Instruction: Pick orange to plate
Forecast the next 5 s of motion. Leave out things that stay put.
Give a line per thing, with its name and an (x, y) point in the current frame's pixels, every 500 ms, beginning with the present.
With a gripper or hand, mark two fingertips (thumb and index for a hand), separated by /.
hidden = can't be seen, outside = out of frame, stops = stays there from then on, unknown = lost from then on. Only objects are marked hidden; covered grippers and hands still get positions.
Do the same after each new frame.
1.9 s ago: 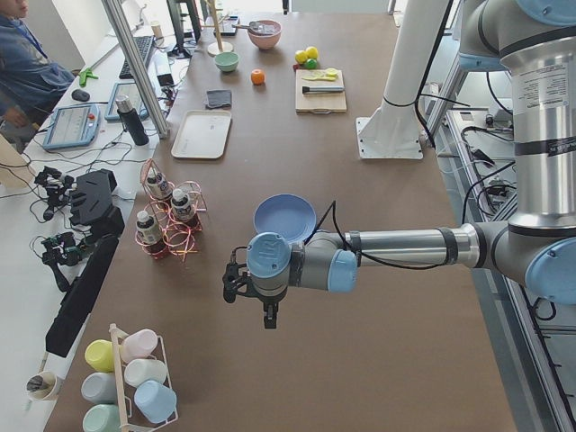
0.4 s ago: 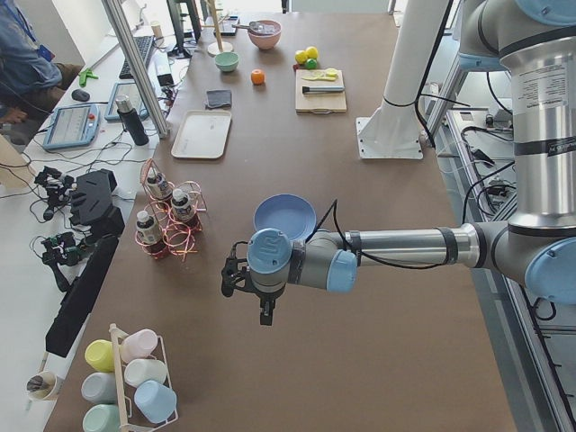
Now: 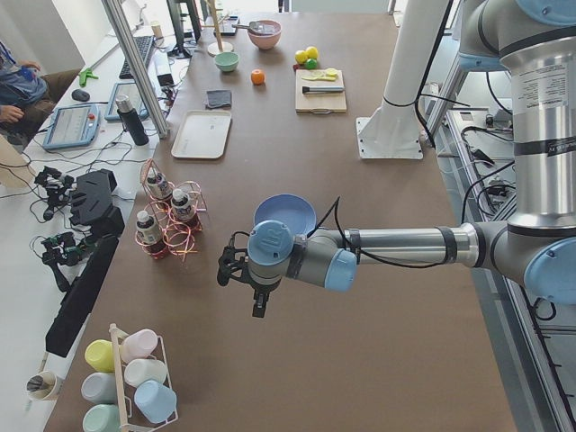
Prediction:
blue plate: (284, 218) (284, 218) (284, 218) (284, 218) (284, 218) (284, 218) (284, 218) (284, 218) (284, 214) (280, 197) (265, 159)
hand on the left: (22, 110)/(21, 116) outside outside outside (65, 72)/(69, 76) (70, 68)/(76, 74) (70, 64)/(77, 71) (68, 64)/(76, 71) (64, 64)/(72, 70) (59, 61)/(65, 66) (59, 64)/(64, 68)
hand on the right: (35, 67)/(40, 69) outside outside outside (77, 59)/(82, 63) (79, 48)/(85, 51) (68, 39)/(74, 43) (65, 42)/(71, 46) (63, 44)/(70, 49) (63, 46)/(70, 50) (62, 50)/(69, 54)
robot's left gripper: (260, 310)/(266, 278) (246, 304)/(250, 271) (224, 287)/(229, 254) (210, 249)/(222, 223) (222, 240)/(231, 215) (240, 244)/(247, 219) (263, 253)/(268, 229) (273, 249)/(276, 235) (275, 247)/(276, 239) (270, 229)/(270, 228) (246, 181)/(246, 180)
robot's right gripper: (280, 13)/(280, 4) (278, 12)/(277, 3) (277, 13)/(275, 5) (275, 15)/(274, 8) (272, 29)/(273, 24) (264, 49)/(266, 43) (261, 52)/(262, 46) stops

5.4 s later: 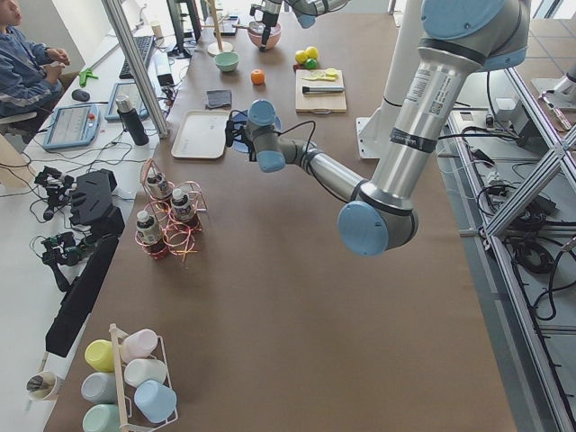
blue plate: (255, 131) (261, 131) (267, 131) (273, 131) stops
hand on the right: (62, 52)/(68, 58) (59, 55)/(66, 60) (57, 57)/(63, 62) (54, 59)/(60, 64) (60, 63)/(66, 68) (66, 68)/(71, 72) (72, 72)/(76, 75) stops
robot's left gripper: (252, 154)/(252, 153) (266, 146)/(266, 145) (269, 147)/(269, 147) (270, 150)/(270, 145) (250, 175)/(255, 156) (241, 225)/(251, 202) (244, 241)/(255, 217) stops
robot's right gripper: (261, 52)/(263, 46) (261, 52)/(263, 46) (261, 52)/(263, 46) (261, 52)/(262, 46) (258, 54)/(260, 48) (250, 65)/(252, 57) (249, 71)/(250, 62) (252, 74)/(253, 65) (254, 78)/(255, 68) (256, 82)/(257, 71) (257, 83)/(257, 73)

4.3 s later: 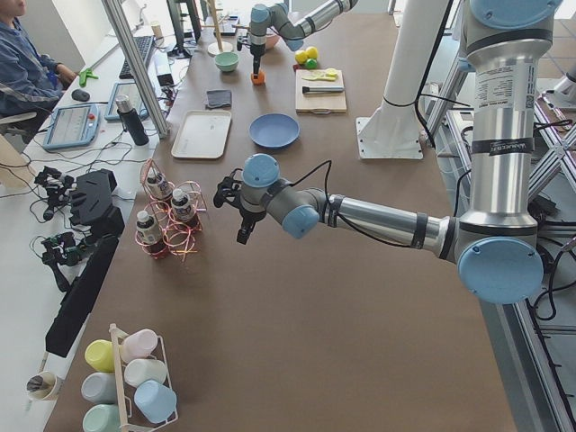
orange: (257, 77) (257, 77) (257, 77) (259, 87) (265, 104) (274, 122) (276, 127) stops
robot's left gripper: (244, 240)/(255, 216) (244, 240)/(255, 216) (244, 241)/(255, 217) (245, 253)/(254, 228) (258, 274)/(265, 246) (267, 285)/(273, 257) (270, 287)/(275, 259) (272, 290)/(277, 262) (276, 298)/(279, 269) (285, 310)/(286, 281) (287, 315)/(288, 283)
robot's right gripper: (255, 80)/(256, 70) (257, 83)/(258, 73) (256, 83)/(256, 74) (255, 89)/(258, 82) (262, 109)/(266, 101) (272, 129)/(276, 120) (275, 136)/(279, 127) (272, 134)/(277, 122) (262, 117)/(266, 106) (251, 79)/(254, 69) (253, 50)/(253, 40)

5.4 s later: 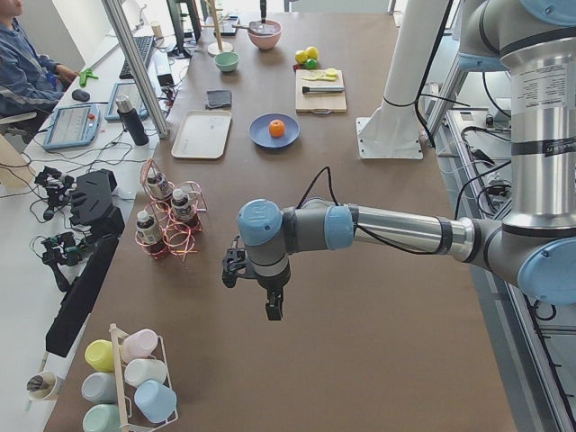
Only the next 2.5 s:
robot's right gripper: (263, 24)/(262, 14) (281, 8)/outside stops

